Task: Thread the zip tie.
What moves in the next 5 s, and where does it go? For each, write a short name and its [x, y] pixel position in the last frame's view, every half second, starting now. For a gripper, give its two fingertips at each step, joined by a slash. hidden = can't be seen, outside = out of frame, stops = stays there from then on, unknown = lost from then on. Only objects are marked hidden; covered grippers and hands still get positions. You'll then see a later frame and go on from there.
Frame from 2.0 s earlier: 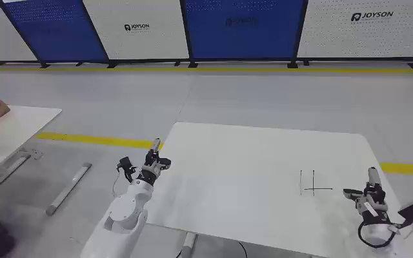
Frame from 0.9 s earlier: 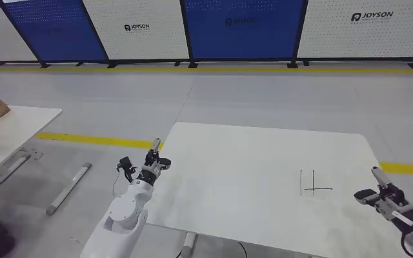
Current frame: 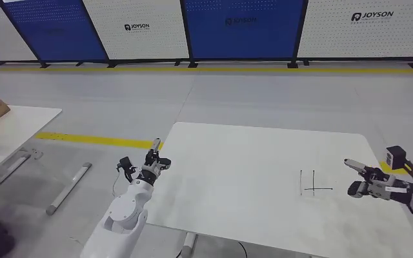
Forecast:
robot's right gripper: [346, 160]/[348, 189] [339, 165]/[348, 193] [322, 182]/[343, 199] [319, 182]/[340, 199] [330, 188]/[342, 197] [327, 182]/[337, 194] [325, 183]/[336, 195] [322, 180]/[334, 193] stops

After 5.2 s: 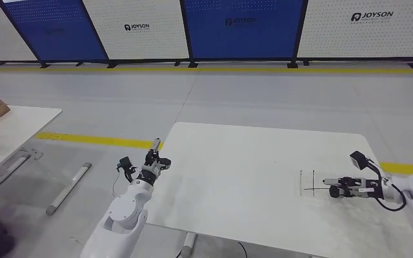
black zip tie: [319, 189] [319, 189] [319, 189] [319, 189] [323, 186] [321, 189] [316, 190] [303, 182] [287, 173] [281, 168] [271, 164]
robot's left gripper: [166, 159]/[158, 137] [166, 159]/[158, 137] [166, 159]/[158, 137] [166, 158]/[158, 137] [166, 159]/[158, 137] [166, 159]/[158, 137] [166, 159]/[158, 137] [166, 159]/[158, 137] [166, 158]/[158, 137] [188, 152]/[187, 130] [197, 156]/[200, 133]
robot's right gripper: [324, 181]/[330, 192] [325, 183]/[330, 192] [326, 185]/[329, 190] [328, 187]/[328, 188] [330, 185]/[330, 186] [334, 184]/[334, 184] [331, 189]/[331, 190] [308, 171]/[308, 171] [296, 171]/[296, 171] [284, 163]/[284, 163] [281, 163]/[281, 163]

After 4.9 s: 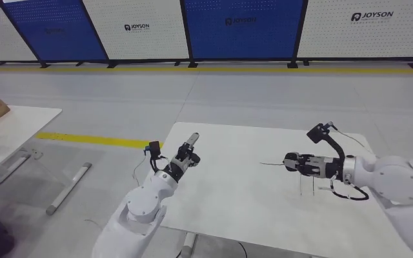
black zip tie: [274, 164] [258, 164] [257, 162] [253, 163] [250, 165] [250, 165] [250, 165] [249, 162] [249, 162] [247, 157] [247, 157]
robot's left gripper: [195, 154]/[198, 132] [227, 176]/[237, 153] [233, 177]/[239, 151] [239, 184]/[242, 154] [245, 185]/[246, 152] [247, 180]/[245, 146] [248, 180]/[244, 145] [237, 164]/[232, 139] [237, 164]/[232, 139] [241, 163]/[238, 143] [241, 164]/[242, 147]
robot's right gripper: [283, 162]/[283, 162] [263, 162]/[264, 161] [261, 161]/[262, 160] [258, 161]/[259, 160] [256, 164]/[256, 164] [256, 164]/[256, 164] [256, 164]/[256, 164] [255, 161]/[255, 160] [259, 161]/[259, 161] [257, 156]/[257, 156] [256, 156]/[256, 156]

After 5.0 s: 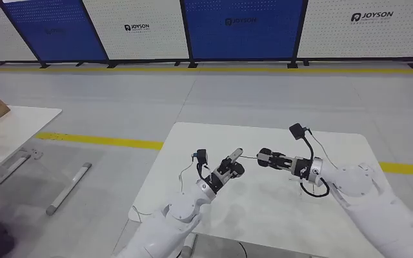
black zip tie: [247, 157] [247, 157] [246, 157] [246, 156] [245, 156] [244, 155] [239, 152] [240, 156] [242, 159] stops
robot's left gripper: [241, 164]/[242, 147] [243, 162]/[245, 148] [249, 154]/[249, 154] [248, 154]/[248, 154] [247, 156]/[247, 156] [242, 151]/[242, 150] [241, 150]/[241, 150] [242, 153]/[242, 153] [243, 156]/[243, 156] stops
robot's right gripper: [256, 156]/[256, 156] [256, 156]/[256, 156] [256, 156]/[256, 156] [256, 155]/[260, 157] [268, 157]/[277, 161] [262, 161]/[267, 162] [260, 161]/[265, 162] [257, 161]/[259, 162] stops

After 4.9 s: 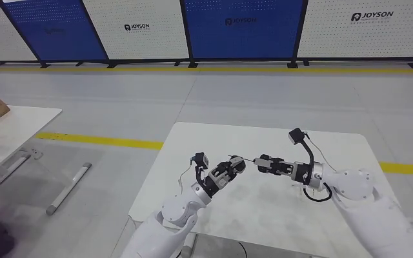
black zip tie: [242, 159] [243, 159] [244, 159] [244, 158] [245, 157] [244, 157] [242, 157] [237, 156] [231, 154] [231, 153] [226, 145]
robot's left gripper: [243, 156]/[243, 156] [244, 156]/[244, 156] [243, 162]/[241, 151] [247, 168]/[246, 154] [245, 165]/[243, 150] [249, 159]/[248, 150] [249, 154]/[249, 154] [245, 153]/[245, 153] [234, 151]/[234, 151] [239, 153]/[239, 153] [233, 139]/[233, 139]
robot's right gripper: [255, 161]/[259, 163] [255, 162]/[255, 162] [255, 161]/[255, 161] [253, 162]/[253, 162] [254, 160]/[254, 160] [254, 160]/[254, 160] [254, 160]/[254, 160] [254, 159]/[256, 161] [273, 159]/[274, 164] stops

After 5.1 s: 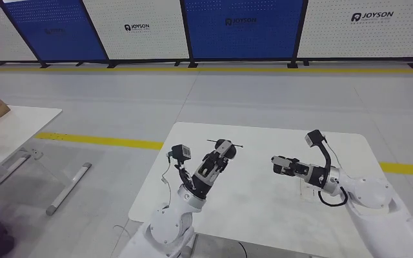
black zip tie: [225, 143] [227, 146] [228, 152] [224, 154] [219, 154] [220, 154] [225, 154] [232, 156] [237, 163] stops
robot's left gripper: [230, 139]/[230, 139] [229, 141]/[229, 140] [232, 151]/[232, 151] [223, 139]/[223, 139] [216, 144]/[216, 144] [224, 157]/[224, 157] [229, 146]/[229, 146] [238, 152]/[238, 152] [242, 159]/[242, 159] stops
robot's right gripper: [273, 159]/[274, 164] [273, 159]/[274, 164] [273, 159]/[274, 164] [273, 159]/[274, 164] [273, 159]/[274, 164] [273, 159]/[274, 164] [273, 159]/[274, 164] [273, 159]/[274, 164] [273, 159]/[273, 164] [287, 165]/[305, 165] [297, 167]/[325, 169]

